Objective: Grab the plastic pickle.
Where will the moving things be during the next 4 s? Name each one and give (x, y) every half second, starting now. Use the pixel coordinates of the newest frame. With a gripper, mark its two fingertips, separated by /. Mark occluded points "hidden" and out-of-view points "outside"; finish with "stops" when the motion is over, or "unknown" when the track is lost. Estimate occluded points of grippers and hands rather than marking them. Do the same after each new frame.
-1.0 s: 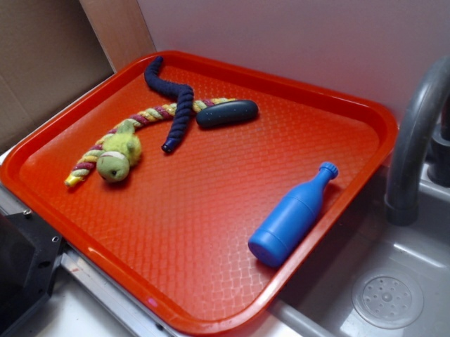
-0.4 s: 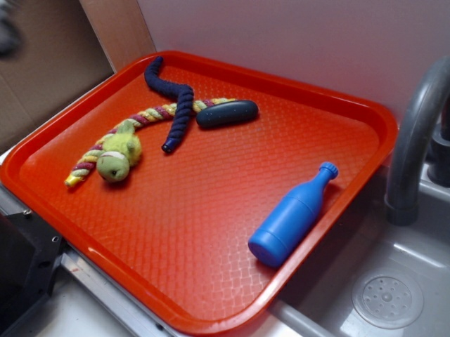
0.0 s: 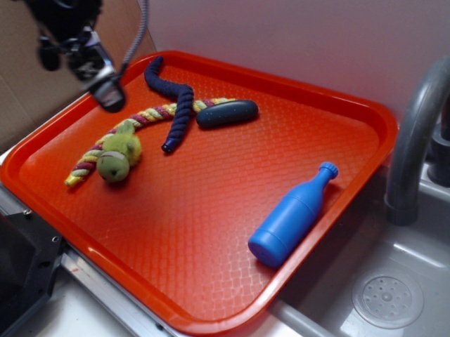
dark green plastic pickle: (227, 113) (227, 112) (228, 111) (228, 110) (232, 111) (236, 112) (241, 113) (207, 132) (172, 151)
navy blue rope: (177, 99) (178, 99) (178, 98) (179, 98) (182, 98) (186, 99) (189, 100) (175, 106) (161, 112)
multicolored twisted rope: (137, 124) (138, 123) (140, 123) (141, 122) (142, 122) (143, 122) (143, 123) (135, 123) (127, 123)
robot's right gripper: (121, 64)/(135, 87) (123, 63)/(137, 86) (179, 92)/(194, 112) (196, 105)/(210, 134) (187, 81)/(194, 117) (235, 83)/(243, 116) (268, 96)/(272, 130) (246, 133)/(253, 155) (187, 122)/(205, 137)

